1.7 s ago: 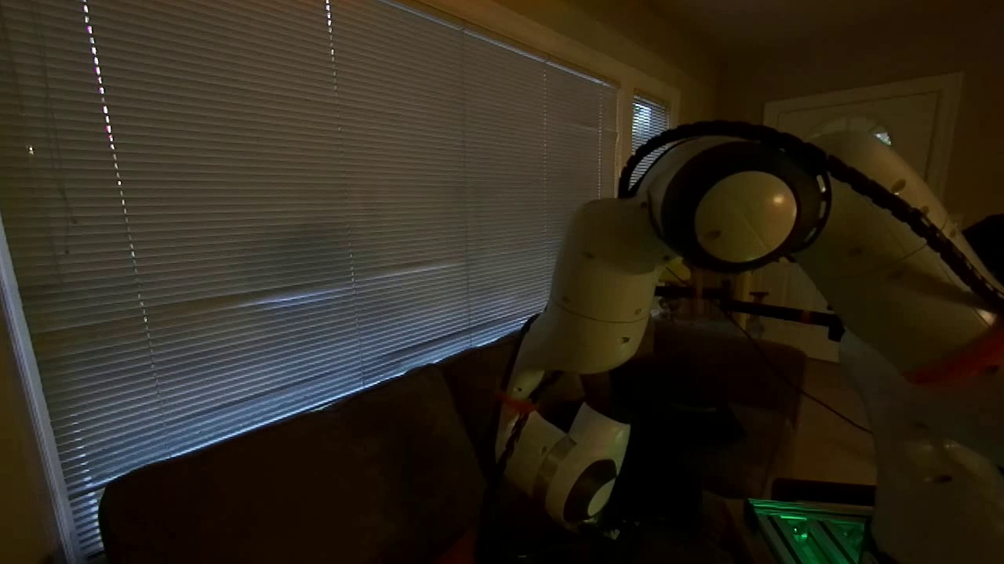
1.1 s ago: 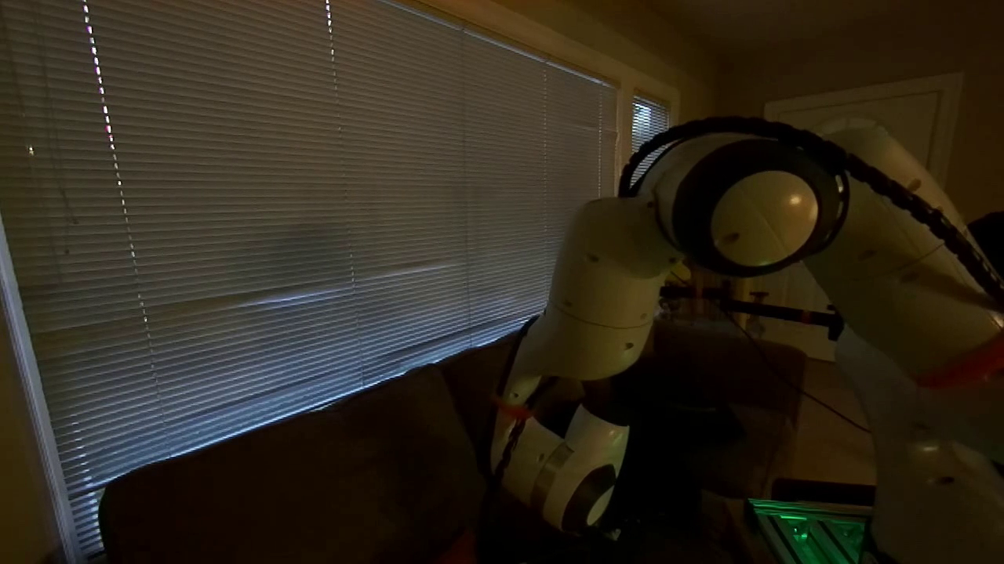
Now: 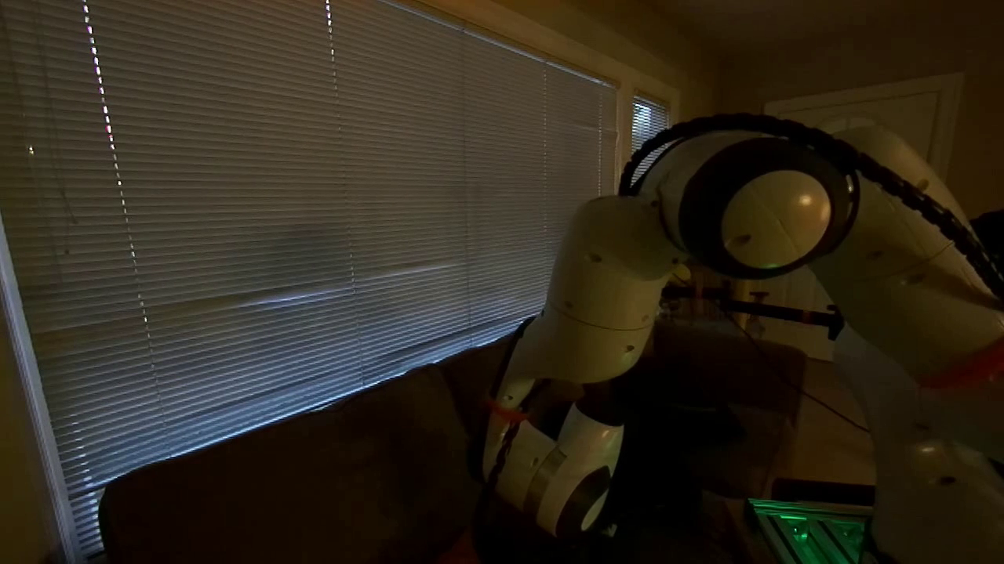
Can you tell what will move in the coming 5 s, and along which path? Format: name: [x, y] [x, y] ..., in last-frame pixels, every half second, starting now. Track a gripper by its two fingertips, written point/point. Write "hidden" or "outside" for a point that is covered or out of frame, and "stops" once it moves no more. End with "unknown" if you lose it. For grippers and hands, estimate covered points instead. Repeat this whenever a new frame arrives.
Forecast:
black rounded object: hidden hidden hidden hidden hidden [507, 525] [539, 483] [543, 462] [538, 462] [494, 489] [411, 539]
gripper: outside outside outside outside outside [542, 562]/outside [573, 536]/[572, 536] [571, 502]/[571, 501] [571, 497]/[570, 496] [533, 535]/[533, 533] outside

